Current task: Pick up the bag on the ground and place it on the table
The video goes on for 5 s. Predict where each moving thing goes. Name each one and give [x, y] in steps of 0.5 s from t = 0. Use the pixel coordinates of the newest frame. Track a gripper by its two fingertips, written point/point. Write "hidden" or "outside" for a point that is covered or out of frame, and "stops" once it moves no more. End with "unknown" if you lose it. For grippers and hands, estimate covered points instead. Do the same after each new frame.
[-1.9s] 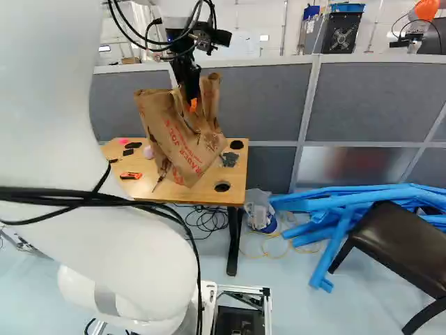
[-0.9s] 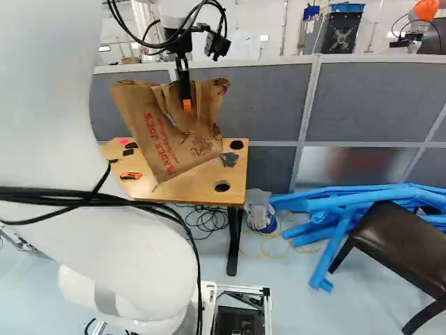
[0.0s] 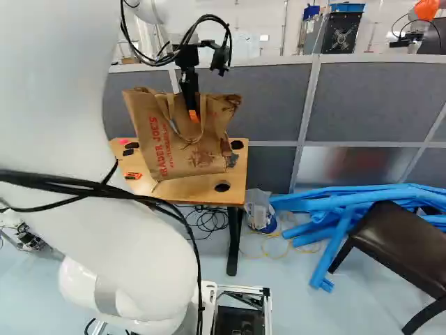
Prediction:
brown paper Trader Joe's bag: [183, 135] [190, 142] [192, 147] [192, 152] [193, 157] [193, 159] [194, 160] [194, 160] [194, 160] [194, 159] [196, 156]
black gripper with orange fingertips: [195, 122]/[197, 119] [197, 130]/[200, 127] [199, 135]/[202, 132] [201, 140]/[203, 136] [202, 144]/[205, 140] [198, 143]/[211, 133] [194, 141]/[213, 126] [189, 134]/[208, 119] [185, 128]/[204, 112] [183, 124]/[203, 106] [183, 122]/[203, 105]

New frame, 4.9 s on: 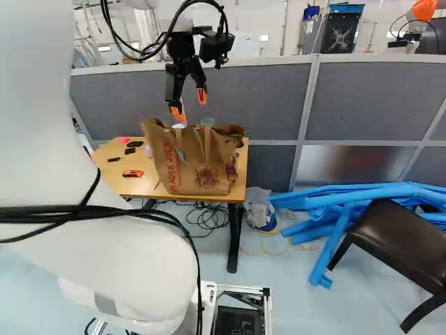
brown paper Trader Joe's bag: [195, 158] [199, 151] [203, 145] [205, 141] [207, 138] stops
black gripper with orange fingertips: [183, 122]/[203, 105] [183, 122]/[203, 104] [183, 122]/[203, 104] [183, 122]/[203, 104] [183, 122]/[203, 104] [184, 124]/[203, 105] [186, 126]/[203, 107] [192, 132]/[203, 111] [201, 140]/[206, 117] [211, 148]/[209, 123] [219, 153]/[210, 129]

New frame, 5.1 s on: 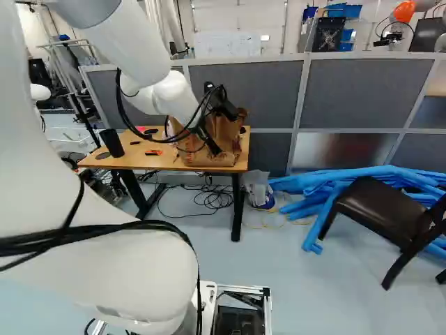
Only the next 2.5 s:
black gripper with orange fingertips: [220, 154]/[210, 131] [225, 158]/[207, 137] [226, 161]/[201, 142] [227, 162]/[194, 148] [226, 162]/[187, 153] [226, 163]/[185, 156]

